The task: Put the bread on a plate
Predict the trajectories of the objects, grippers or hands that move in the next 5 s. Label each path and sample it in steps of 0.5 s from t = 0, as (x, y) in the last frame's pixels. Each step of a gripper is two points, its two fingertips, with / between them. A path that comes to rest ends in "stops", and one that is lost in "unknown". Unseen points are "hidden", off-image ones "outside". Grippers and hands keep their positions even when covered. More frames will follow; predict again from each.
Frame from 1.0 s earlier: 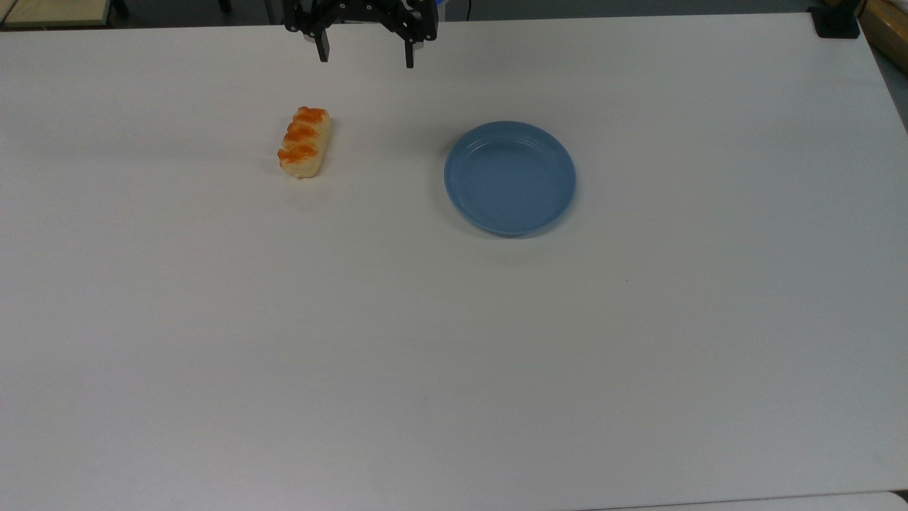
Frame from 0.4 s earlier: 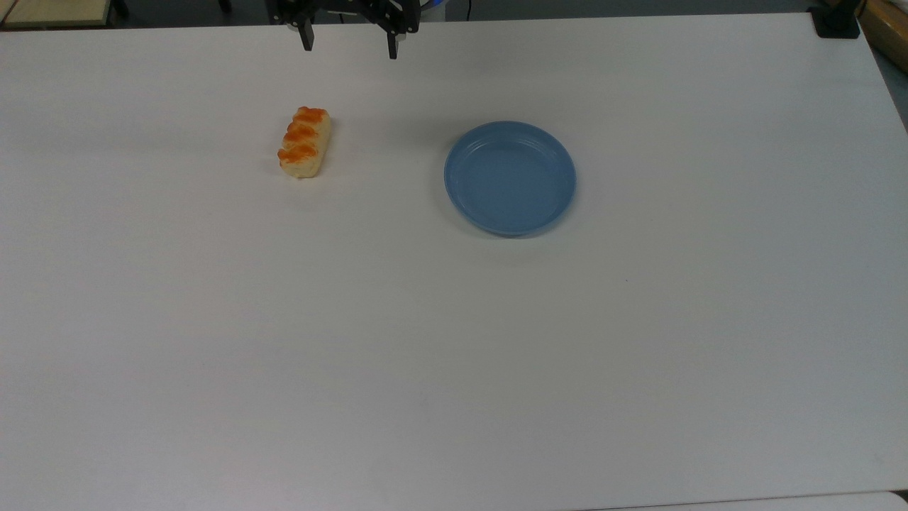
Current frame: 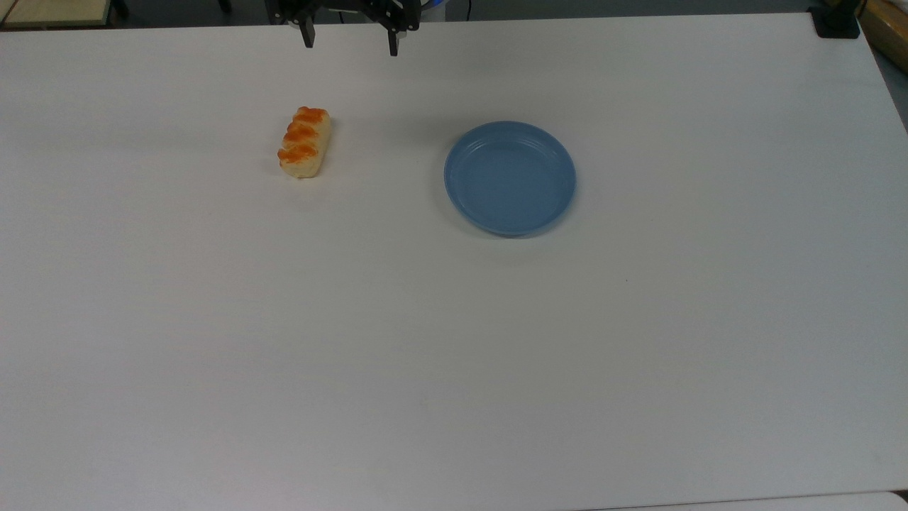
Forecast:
golden bread roll: (304, 142) (304, 142) (304, 142) (304, 142) (304, 142) (304, 142) (304, 142) (302, 143) (304, 131) (393, 126) (473, 136)
gripper: (315, 45)/(395, 56) (311, 43)/(390, 55) (301, 63)/(372, 77) (280, 110)/(344, 128) (277, 123)/(336, 139) (283, 132)/(340, 147) (284, 146)/(338, 161) (303, 160)/(319, 164) (305, 147)/(317, 150) (405, 144)/(421, 147) (477, 159)/(494, 161)

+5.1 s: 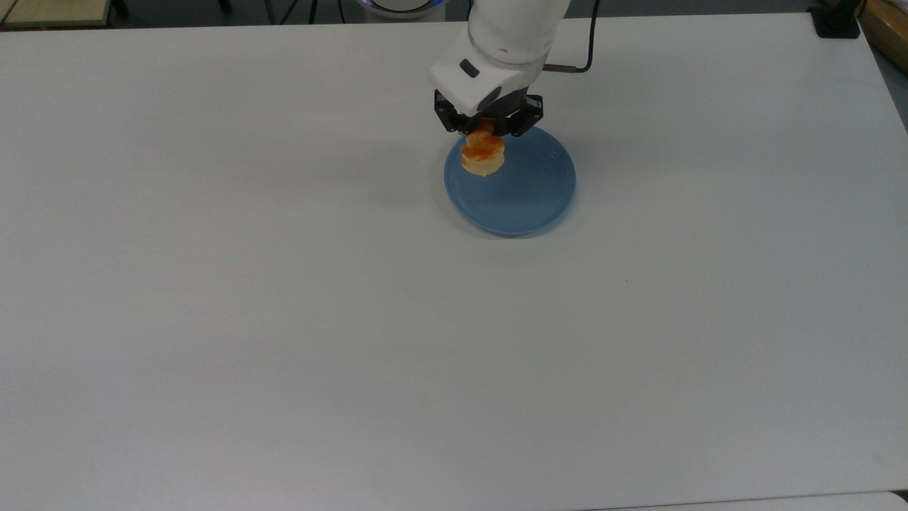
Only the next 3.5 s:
golden bread roll: (484, 138) (503, 137) (511, 153) (507, 177) (498, 183) stops
gripper: (481, 160)/(498, 162) (501, 158)/(519, 160) (508, 176)/(530, 178) (494, 204)/(540, 209) (488, 202)/(550, 209) (430, 140)/(503, 155) (344, 89)/(423, 103) (328, 87)/(406, 103)

